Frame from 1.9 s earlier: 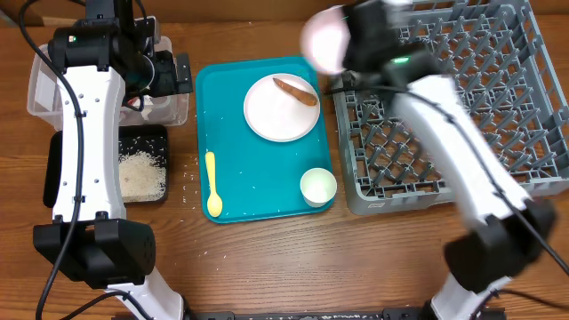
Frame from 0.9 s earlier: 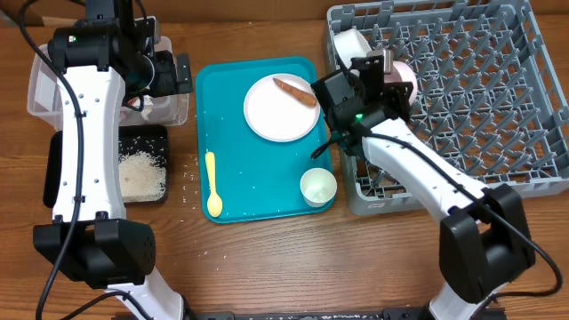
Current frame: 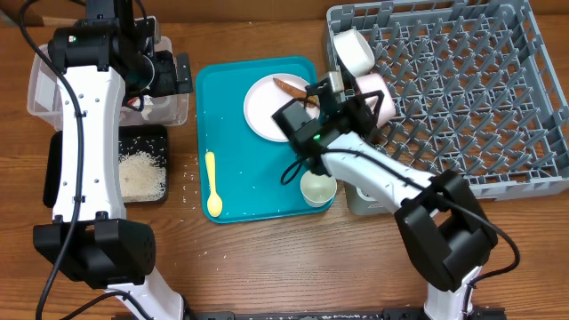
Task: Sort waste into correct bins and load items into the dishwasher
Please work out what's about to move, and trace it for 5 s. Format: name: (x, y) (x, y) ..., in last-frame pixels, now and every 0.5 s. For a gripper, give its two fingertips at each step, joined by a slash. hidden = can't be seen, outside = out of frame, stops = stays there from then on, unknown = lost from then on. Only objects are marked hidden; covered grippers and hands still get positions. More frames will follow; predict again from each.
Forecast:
pink bowl: (374, 100) (365, 115) stops
pink plate: (282, 108) (282, 108) (282, 108) (282, 108) (282, 108) (282, 108) (281, 108) (275, 121) (263, 141) (246, 160) (246, 160)
carrot: (296, 92) (296, 92) (296, 92) (296, 92) (296, 92) (296, 92) (295, 92) (290, 105) (280, 125) (268, 147) (268, 147)
robot's left gripper: (145, 91)/(191, 82) (145, 91)/(191, 82) (145, 91)/(191, 82) (145, 91)/(191, 82) (145, 91)/(191, 82) (145, 91)/(191, 82) (145, 91)/(191, 82) (145, 91)/(191, 82) (145, 91)/(191, 82) (143, 73)/(189, 64) (191, 112)/(233, 106)
robot's right gripper: (372, 101)/(382, 97) (331, 92)/(359, 84) (268, 166)/(301, 149) (290, 140)/(318, 138) (281, 87)/(304, 87) (290, 88)/(311, 80) (289, 101)/(305, 92) (287, 110)/(304, 101) (269, 141)/(286, 132) (260, 145)/(279, 139) (359, 70)/(385, 73)

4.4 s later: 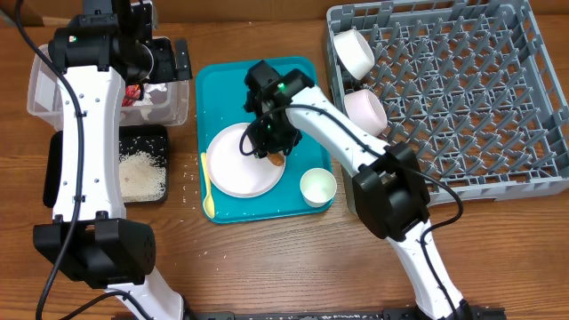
pink plate: (246, 160) (246, 160) (246, 160) (246, 160) (246, 160) (246, 160) (246, 160) (246, 160) (249, 159) (260, 154) (264, 153)
carrot: (268, 147) (268, 147) (268, 147) (265, 151) (237, 162) (175, 175) (132, 183) (133, 179) stops
robot's left gripper: (143, 74)/(189, 65) (164, 97)/(208, 88) (251, 141)/(275, 138) (261, 146)/(271, 144) (252, 138)/(254, 137) (137, 146)/(140, 145) (129, 181)/(130, 180) (111, 187)/(140, 165) (91, 137)/(126, 110) (97, 131)/(133, 100) (97, 131)/(134, 99)
robot's right gripper: (257, 155)/(274, 149) (333, 72)/(359, 72) (372, 73)/(399, 78) (373, 75)/(399, 79) (366, 75)/(392, 79) (282, 98)/(312, 93) (287, 105)/(316, 100) (286, 112)/(314, 108) (262, 138)/(285, 135) (271, 148)/(292, 148) (281, 143)/(302, 142)

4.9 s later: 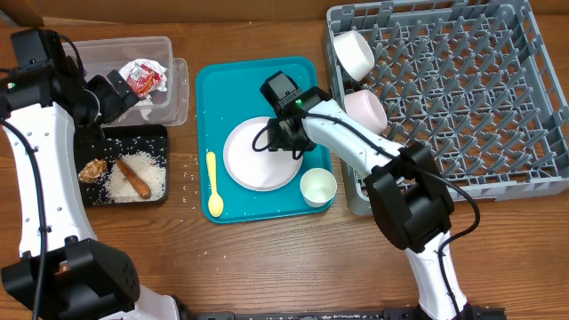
pink plate: (263, 154) (268, 152) (269, 152) (263, 154) (252, 151) (269, 121) (326, 61) (384, 36) (428, 38) (418, 59) (413, 71)
robot's right gripper: (277, 143)/(298, 143) (282, 137)/(303, 135) (300, 124)/(322, 121) (288, 144)/(300, 142) (290, 144)/(291, 144) (309, 110)/(309, 110) (381, 37)/(381, 37) (473, 14)/(473, 14) (451, 38)/(451, 38) (439, 52)/(446, 52) (395, 65)/(439, 67)

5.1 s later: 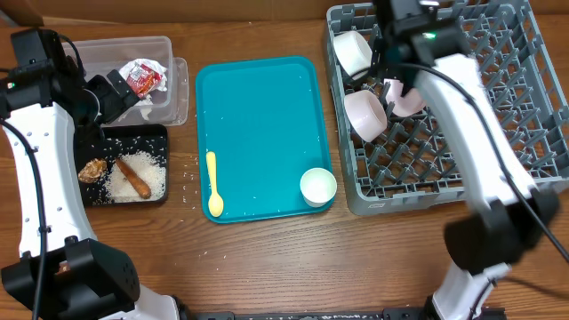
pink bowl: (365, 115) (365, 115) (365, 115) (365, 115) (365, 115) (366, 116) (366, 116) (366, 116) (366, 116) (373, 127) (380, 138)
pink plate: (412, 74) (412, 74) (412, 74) (412, 74) (412, 74) (412, 74) (412, 74) (412, 74) (412, 74) (413, 79) (415, 85)
yellow spoon: (213, 186) (213, 186) (213, 186) hidden hidden hidden hidden hidden (426, 51) (425, 85) (424, 120)
white cup: (318, 187) (318, 187) (318, 187) (320, 186) (321, 185) (327, 180) stops
white bowl: (354, 56) (354, 56) (354, 56) (354, 56) (354, 56) (354, 58) (354, 60) (354, 60) (354, 60) (354, 70) (355, 80)
robot's right gripper: (389, 64)/(435, 68) (306, 102)/(345, 102) (216, 159)/(247, 151) (212, 195)/(237, 186) (206, 197)/(222, 189) (215, 195)/(222, 191) (219, 186)/(220, 186) (230, 152)/(230, 152) (424, 61)/(425, 61) (450, 118)/(451, 119) (410, 133)/(411, 134)

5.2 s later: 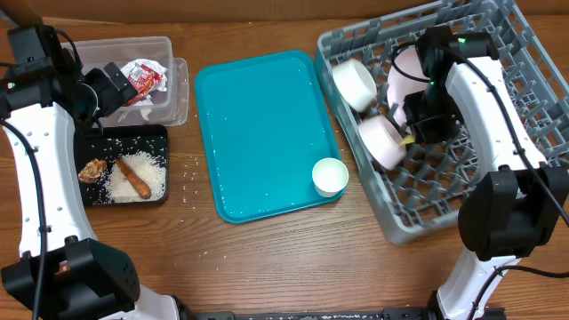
pink bowl: (382, 142) (396, 161) (391, 156) (391, 156) (391, 156) (391, 156) (391, 156) (390, 155) (384, 147) (382, 143) (381, 142)
pink plate: (415, 87) (421, 98) (422, 99) (422, 99) (422, 99) (422, 99) (422, 99) (422, 97) (422, 93) stops
yellow spoon: (423, 134) (439, 136) (445, 140) (445, 140) (445, 140) (445, 140) (445, 140) (444, 139) (440, 137) stops
white bowl: (355, 84) (357, 97) (357, 97) (357, 97) (357, 97) (357, 97) (357, 97) (357, 95) (359, 86) (359, 81) (359, 80)
robot's left gripper: (94, 121)/(130, 90) (94, 120)/(130, 89) (94, 120)/(130, 89) (112, 113)/(151, 88) (190, 89)/(228, 84) (266, 104)/(284, 107) (297, 87)/(314, 91) (309, 83)/(329, 90) (305, 61)/(329, 69) (305, 48)/(332, 56) (284, 73)/(322, 86)
robot's right gripper: (420, 141)/(421, 141) (440, 139)/(440, 140) (431, 124)/(464, 144) (443, 129)/(488, 147) (409, 136)/(453, 145) (407, 131)/(450, 141) (405, 129)/(449, 139) (405, 127)/(448, 137) stops

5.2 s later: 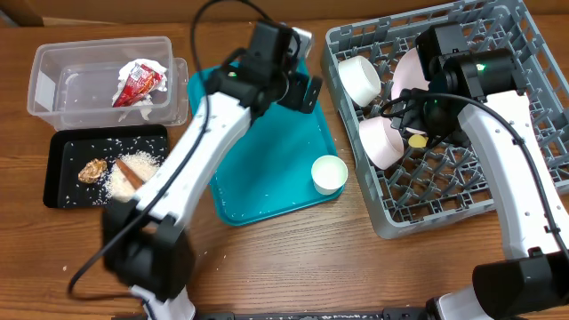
white cup: (329, 174) (329, 174) (323, 174) (316, 156) (286, 106) (273, 87) (270, 85) (282, 77) (335, 85) (398, 147) (413, 178)
robot's left gripper: (274, 77)/(315, 92) (281, 140)/(312, 161) (299, 156)/(319, 172) (304, 161)/(305, 161) (260, 95)/(260, 95) (260, 84)/(260, 84) (261, 85)/(261, 85) (263, 86)/(262, 84) (262, 91)/(263, 89) (258, 102)/(270, 105) (258, 108)/(276, 114)
robot's right gripper: (404, 124)/(447, 134) (403, 123)/(447, 134) (403, 124)/(448, 134) (398, 124)/(442, 134) (323, 86)/(349, 82) (282, 99)/(295, 84) (268, 100)/(280, 85) (267, 100)/(277, 87) (361, 76)/(378, 76) (409, 159)/(438, 166) (403, 177)/(431, 183)

